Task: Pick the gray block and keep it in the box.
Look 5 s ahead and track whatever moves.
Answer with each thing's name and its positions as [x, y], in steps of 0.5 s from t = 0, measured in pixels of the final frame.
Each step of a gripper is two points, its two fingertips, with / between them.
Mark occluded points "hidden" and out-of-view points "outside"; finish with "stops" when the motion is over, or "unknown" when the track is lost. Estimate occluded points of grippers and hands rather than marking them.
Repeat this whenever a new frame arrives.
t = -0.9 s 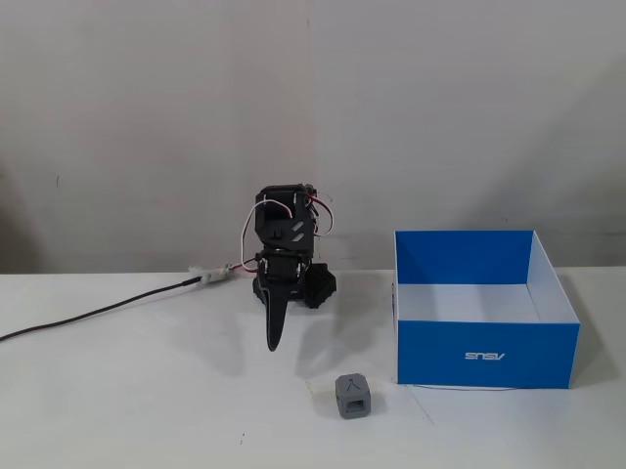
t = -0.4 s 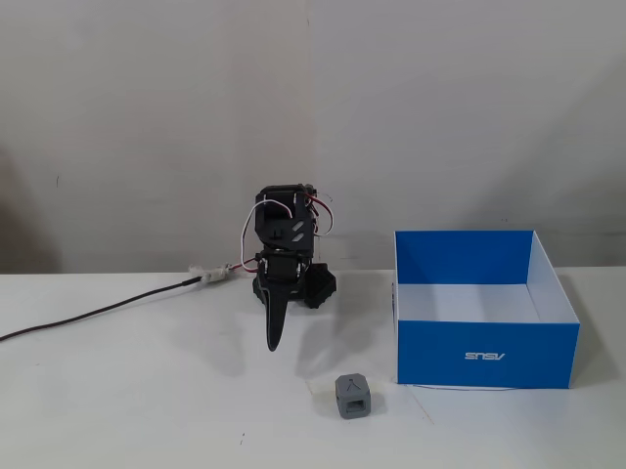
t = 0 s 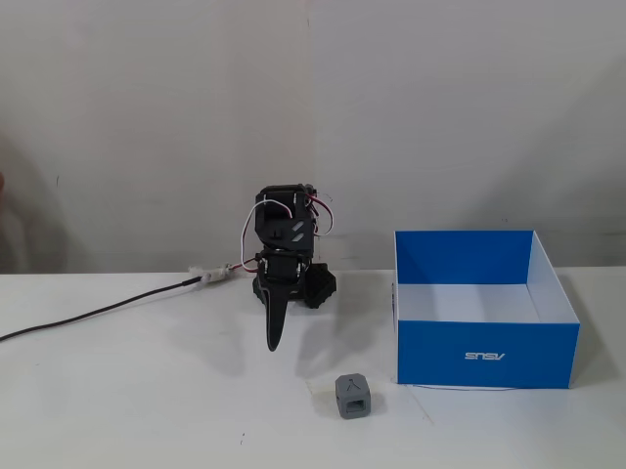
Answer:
gray block: [353, 396] [353, 396] [353, 396] [353, 396] [353, 396] [353, 397] [352, 396] [347, 388] [343, 342] [395, 257] [450, 230]
gripper: [283, 357]/[283, 357] [283, 357]/[283, 357] [289, 358]/[289, 358] [291, 357]/[291, 357] [322, 332]/[323, 331] [351, 360]/[362, 382] [357, 385]/[368, 420] [360, 391]/[364, 403] [348, 341]/[351, 352] [409, 250]/[419, 249] [447, 234]/[463, 232]

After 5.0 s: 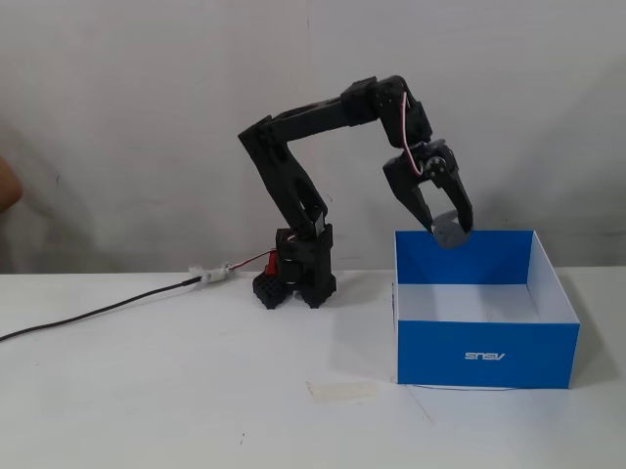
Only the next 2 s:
gray block: [450, 230] [522, 320] stops
gripper: [447, 234]/[463, 232] [447, 250]/[490, 241] [355, 263]/[355, 263] [278, 320]/[278, 320] [272, 354]/[272, 354]

